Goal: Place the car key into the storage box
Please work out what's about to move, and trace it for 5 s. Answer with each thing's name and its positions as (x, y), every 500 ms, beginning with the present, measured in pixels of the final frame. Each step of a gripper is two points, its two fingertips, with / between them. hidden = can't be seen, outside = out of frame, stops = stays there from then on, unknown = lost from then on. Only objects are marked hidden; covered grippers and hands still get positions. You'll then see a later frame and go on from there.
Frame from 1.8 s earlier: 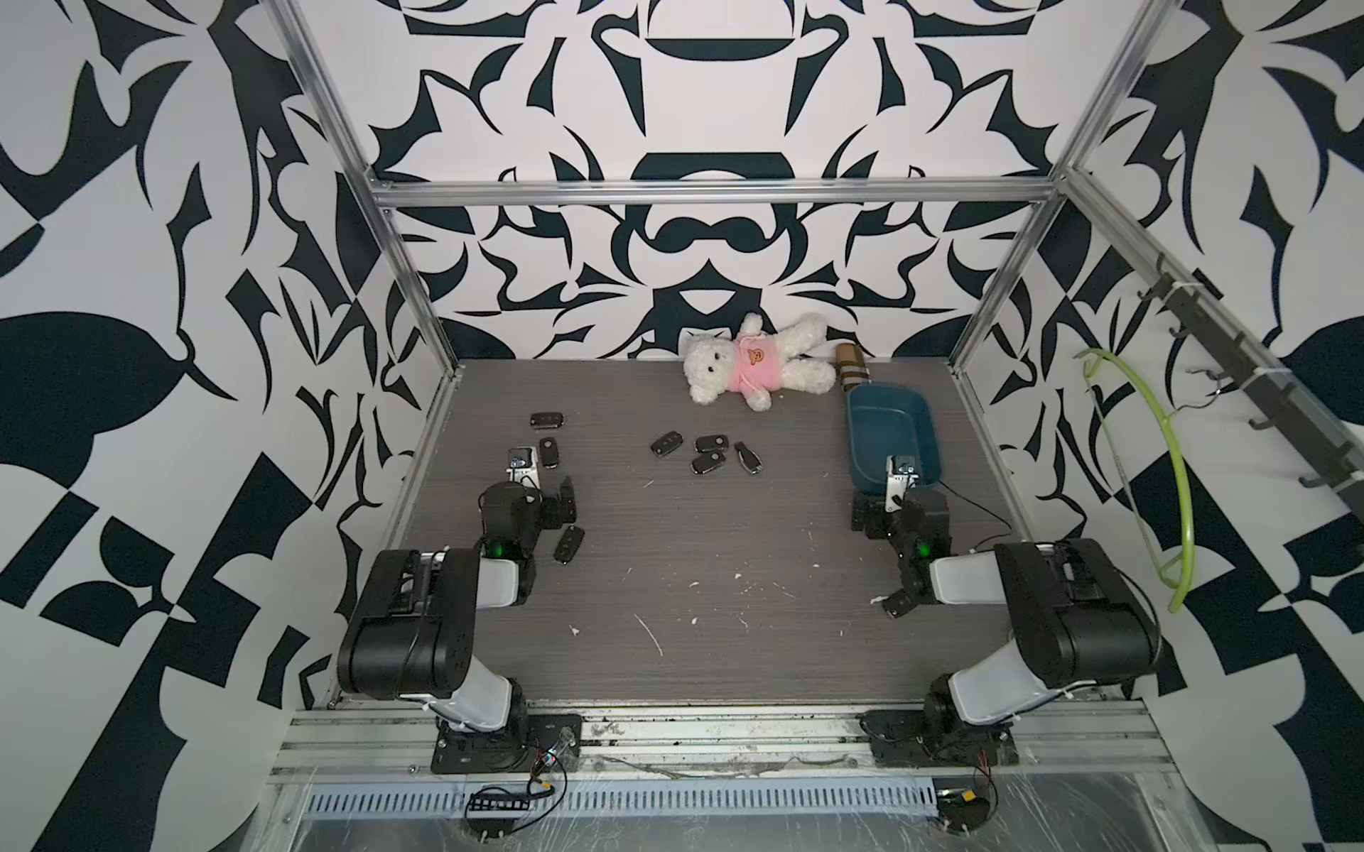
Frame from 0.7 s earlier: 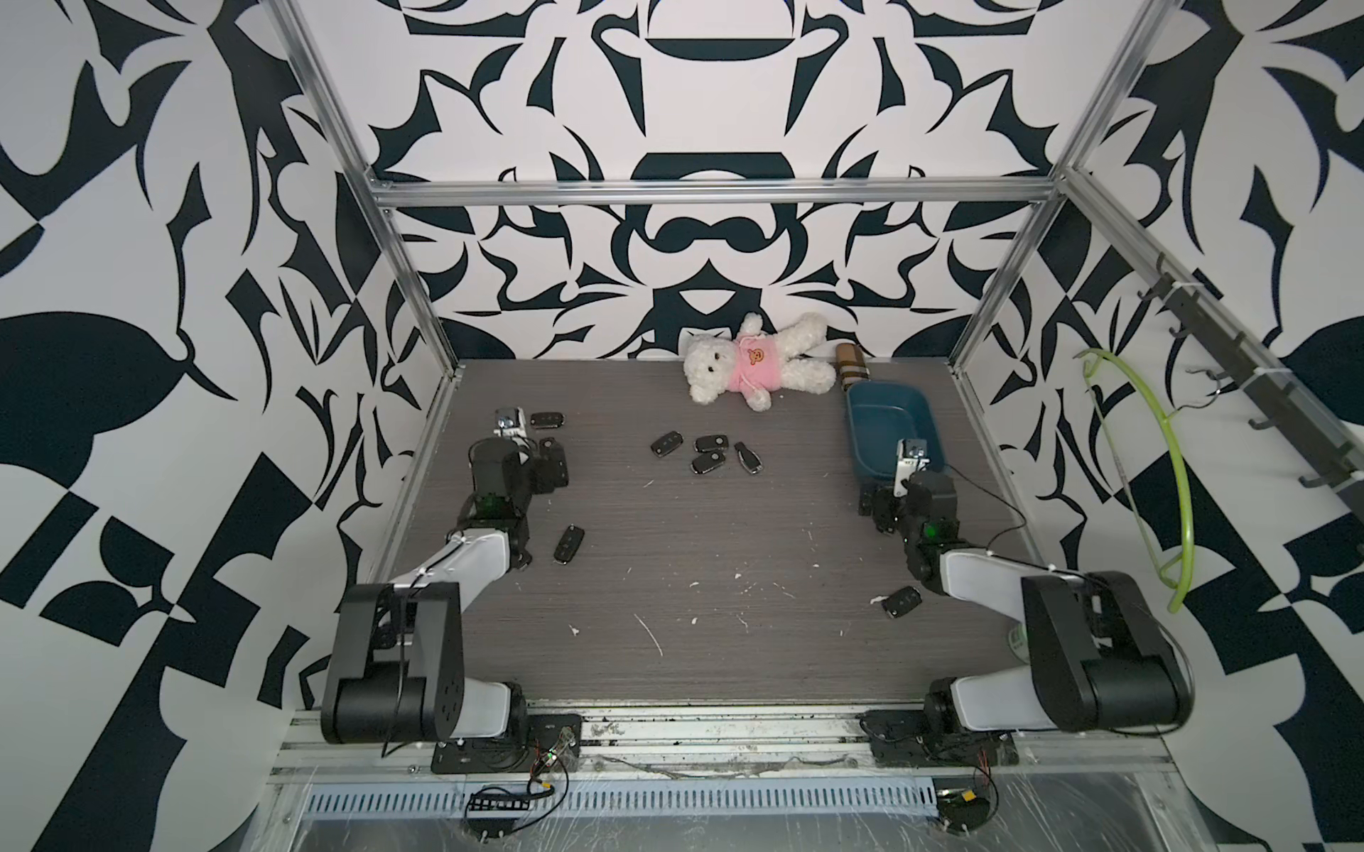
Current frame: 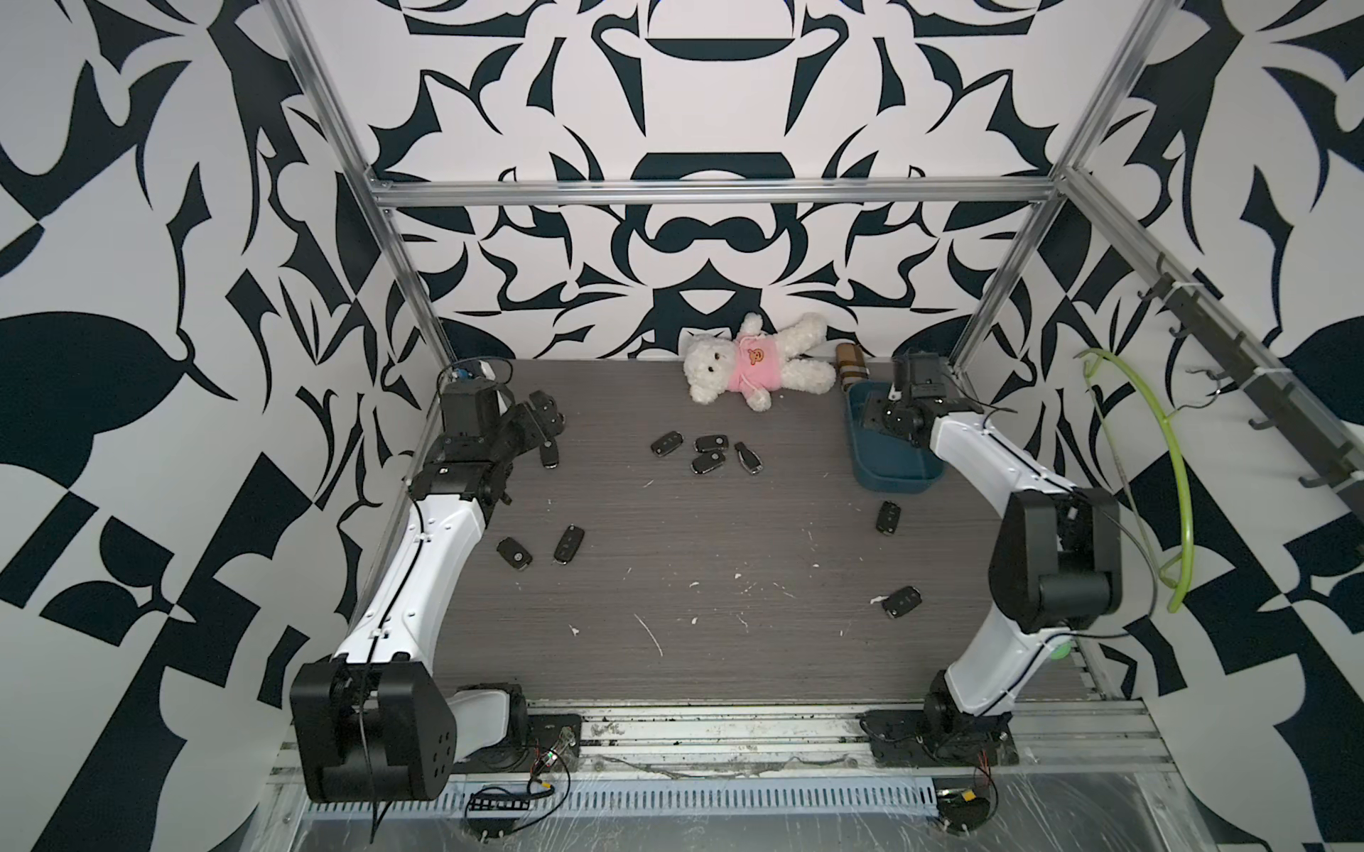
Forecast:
teal storage box: (891, 437) (874, 441) (870, 441) (850, 448) (830, 456) (793, 495) (741, 561) (731, 570) stops
robot's left gripper: (505, 425)/(555, 401) (526, 434)/(575, 411) (529, 429)/(578, 407) (531, 421)/(580, 399) (537, 414)/(586, 392) (529, 417)/(577, 390) (523, 439)/(572, 410) (518, 462)/(567, 431) (528, 476)/(577, 446) (581, 487)/(632, 464) (632, 476)/(685, 466)
robot's right gripper: (868, 410)/(898, 420) (836, 432)/(859, 437) (833, 409)/(859, 414) (827, 425)/(833, 426) (814, 413)/(815, 414) (725, 498)/(728, 498) (685, 565)/(687, 565) (661, 571)/(681, 570) (638, 545)/(696, 542) (758, 474)/(812, 486) (846, 493)/(888, 509)

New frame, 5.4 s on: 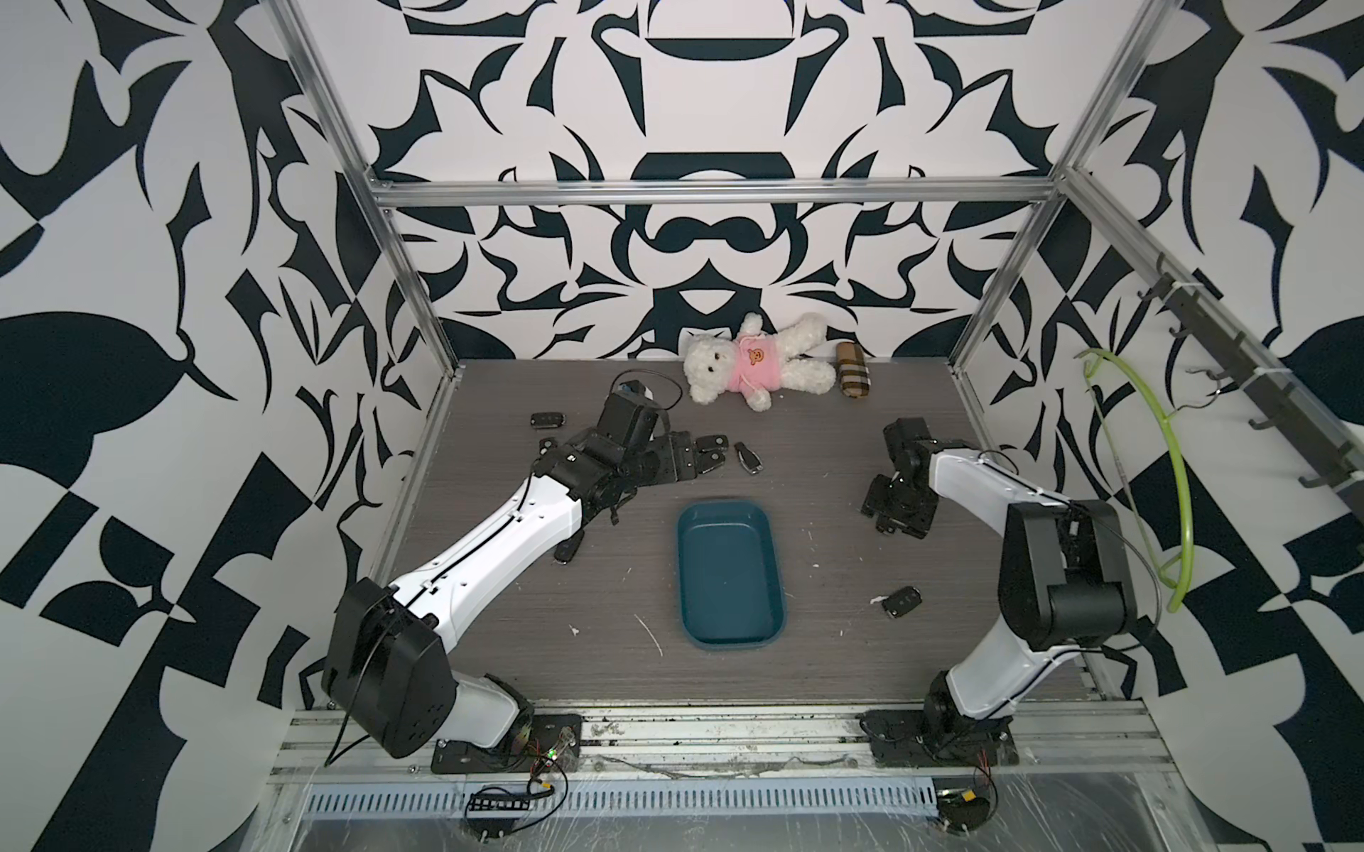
black car key: (887, 518) (887, 518) (884, 511) (806, 497) (747, 522) (744, 539) stops
robot's left gripper: (642, 460)/(696, 452) (646, 455)/(699, 447) (646, 462)/(699, 453) (631, 475)/(683, 464) (612, 486)/(665, 473) (605, 489)/(659, 475) (605, 491)/(658, 477) (603, 491)/(657, 477) (582, 490)/(638, 474) (538, 525)/(588, 496) (551, 550)/(596, 521)
robot's right gripper: (868, 514)/(898, 529) (872, 516)/(891, 524) (872, 510)/(889, 516) (791, 492)/(809, 493) (736, 524)/(754, 522) (732, 540)/(750, 537) (734, 544)/(751, 542) (730, 541)/(753, 540) (722, 519)/(747, 518) (695, 495)/(748, 489) (690, 489)/(742, 481)

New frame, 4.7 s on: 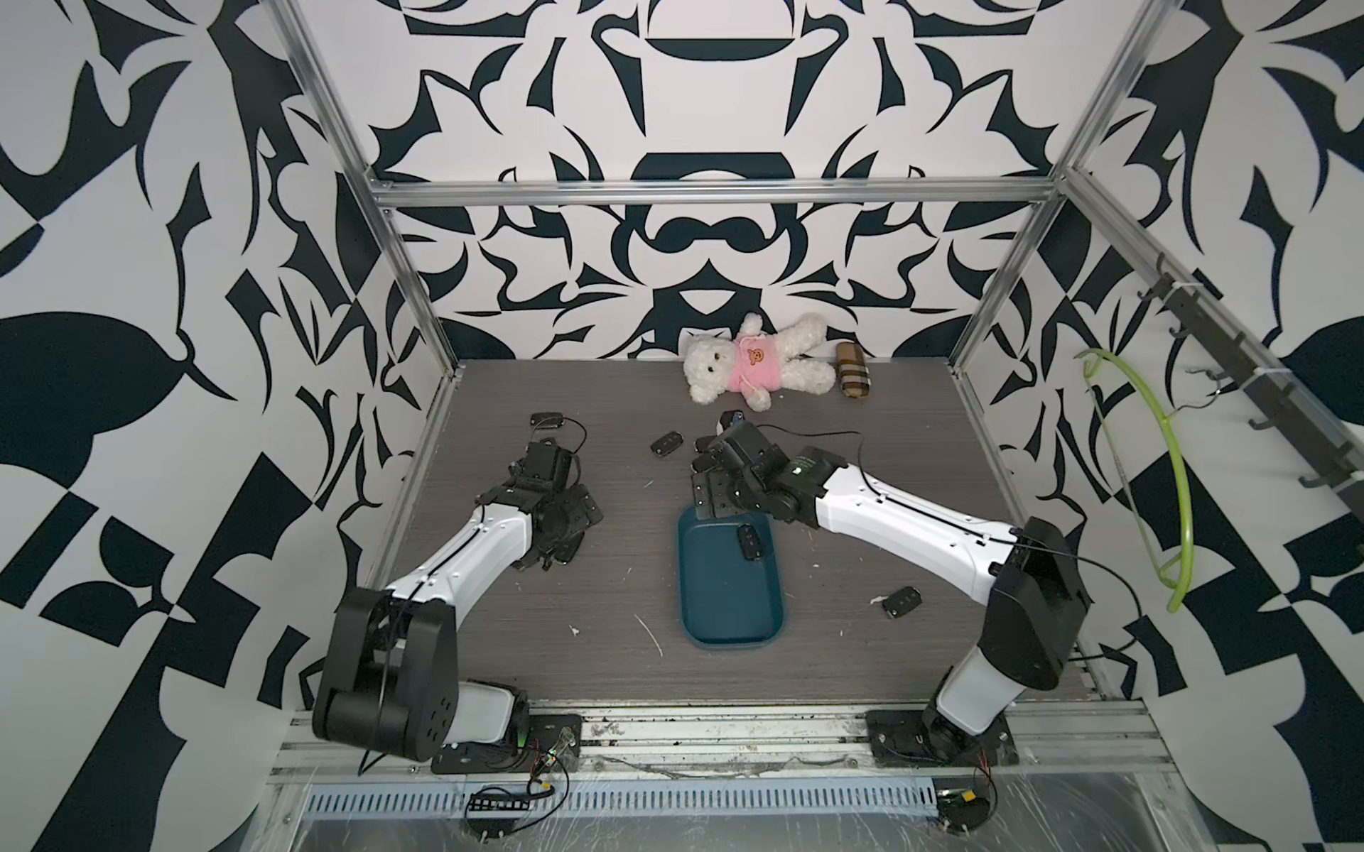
black car key: (569, 543) (569, 543) (584, 545) (582, 545) (582, 542) (644, 527) (711, 525) (723, 545) stops
robot's left gripper: (541, 544)/(588, 513) (562, 539)/(605, 513) (570, 546)/(609, 528) (572, 550)/(600, 540) (580, 544)/(599, 537) (637, 525)/(657, 520) (702, 528)/(723, 525) (717, 546)/(737, 545) (715, 544)/(739, 542) (713, 544)/(739, 541) (705, 516)/(760, 512)
robot's right gripper: (692, 491)/(744, 484) (689, 489)/(742, 481) (688, 487)/(741, 480) (690, 490)/(742, 483) (693, 495)/(745, 488) (727, 503)/(779, 500) (776, 517)/(828, 518) (794, 525)/(848, 526) (801, 524)/(856, 526) (802, 525)/(857, 528) (841, 542)/(899, 561)

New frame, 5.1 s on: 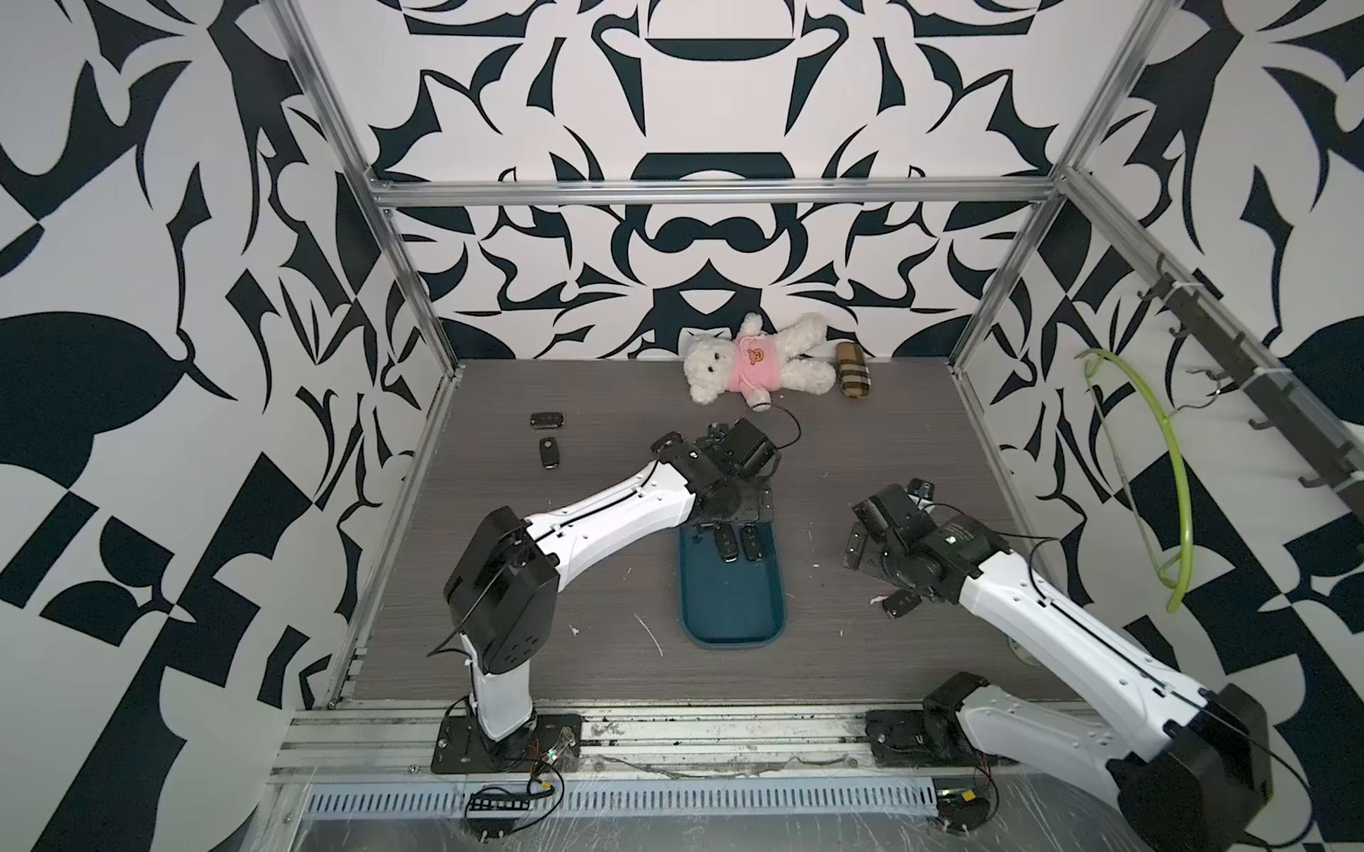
black car key: (901, 601) (901, 601) (901, 601) (900, 595) (860, 545) (776, 541) (721, 543) stops
robot's left gripper: (704, 508)/(760, 505) (698, 489)/(755, 487) (693, 489)/(750, 486) (694, 489)/(751, 487) (672, 494)/(728, 487) (613, 496)/(669, 478) (595, 502)/(651, 480) stops
robot's right gripper: (855, 549)/(911, 574) (875, 577)/(913, 606) (877, 592)/(902, 614) (883, 589)/(898, 601) (845, 538)/(862, 546) (762, 529)/(781, 530) (706, 540)/(724, 538) (689, 548)/(706, 546) (692, 545)/(708, 544) (695, 546)/(715, 545) (690, 538)/(716, 536)

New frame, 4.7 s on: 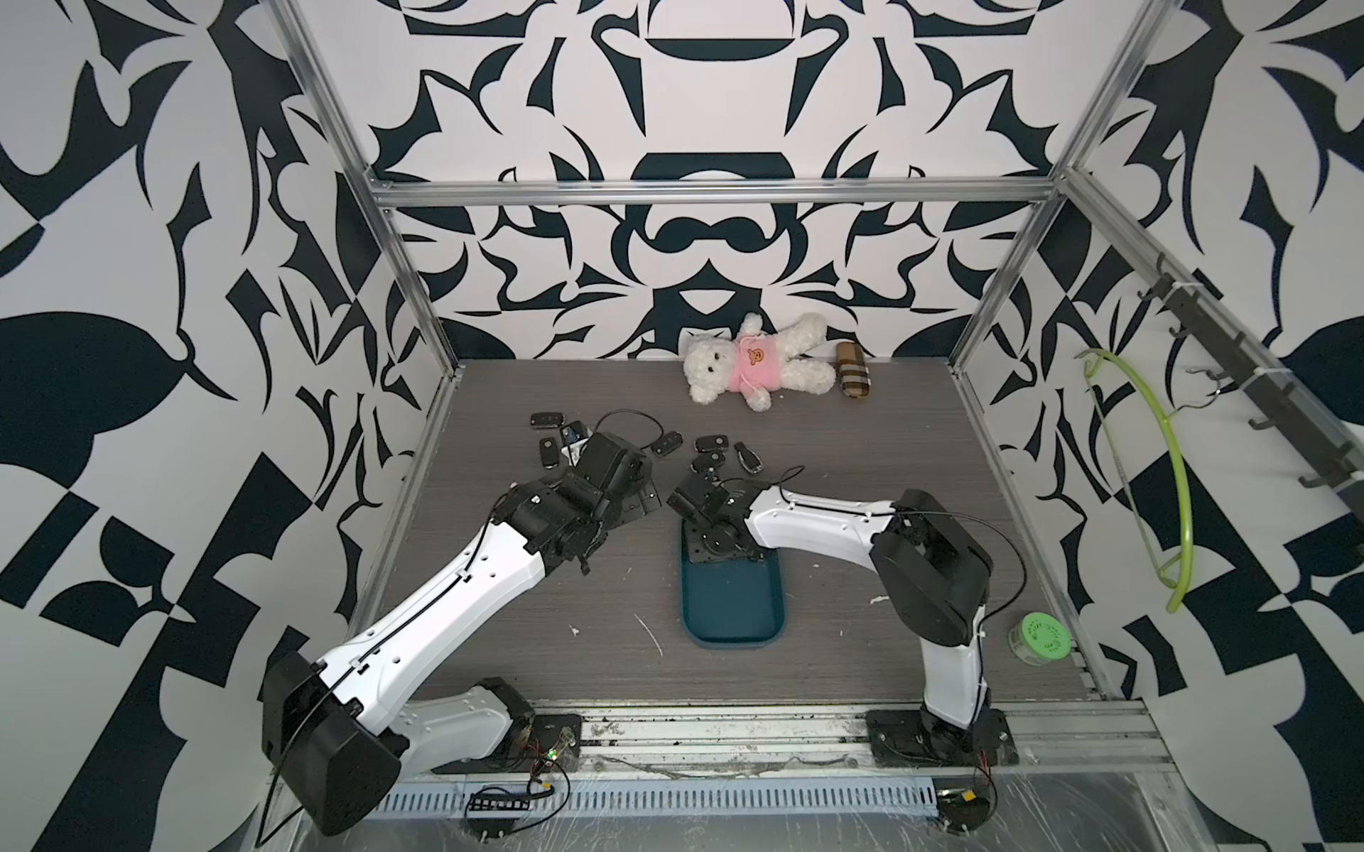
black car key: hidden hidden hidden hidden (512, 552) (509, 554) (547, 548) (616, 543) (673, 559) (707, 578) (704, 580)
robot's left gripper: (588, 507)/(645, 484) (583, 509)/(639, 485) (540, 531)/(589, 498) (510, 569)/(542, 543) (500, 570)/(527, 547) (504, 556)/(519, 543) (527, 554)/(543, 542) (614, 533)/(633, 525) (694, 553)/(714, 548) (700, 571)/(720, 567) (691, 570)/(712, 565)
robot's right gripper: (692, 545)/(716, 544) (689, 525)/(724, 523) (696, 509)/(749, 504) (689, 504)/(739, 497) (691, 499)/(741, 493) (693, 497)/(742, 492) (693, 498)/(742, 493) (738, 499)/(788, 498) (784, 513)/(835, 514) (800, 524)/(852, 527) (800, 524)/(852, 527)

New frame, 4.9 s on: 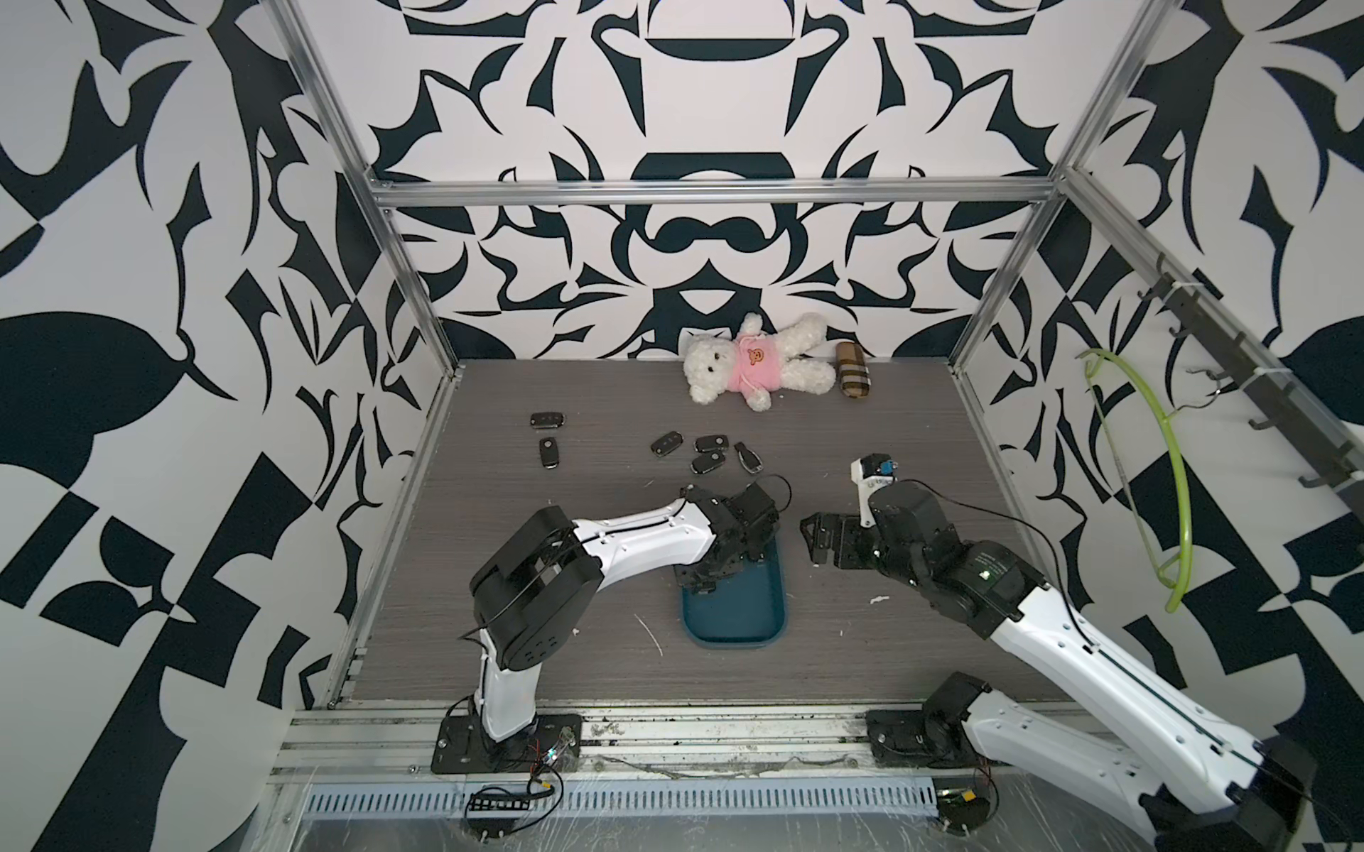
black car key: (703, 579) (708, 581) (714, 583) (711, 589) (708, 592) (702, 580) (697, 566) (693, 552) (690, 543) stops
robot's left gripper: (691, 571)/(712, 566) (690, 570)/(721, 563) (709, 578)/(727, 576) (712, 592)/(728, 590) (706, 599)/(722, 597) (700, 590)/(716, 587) (693, 575)/(711, 572) (690, 562)/(708, 559) (692, 555)/(715, 551) (653, 514)/(706, 499) (614, 503)/(667, 483)
robot's right gripper: (800, 524)/(852, 527) (800, 525)/(851, 528) (800, 527)/(852, 531) (804, 526)/(856, 531) (803, 525)/(855, 531) (802, 525)/(854, 531) (800, 525)/(851, 531) (796, 525)/(847, 531) (790, 518)/(841, 524) (758, 480)/(807, 485) (733, 451)/(766, 453)

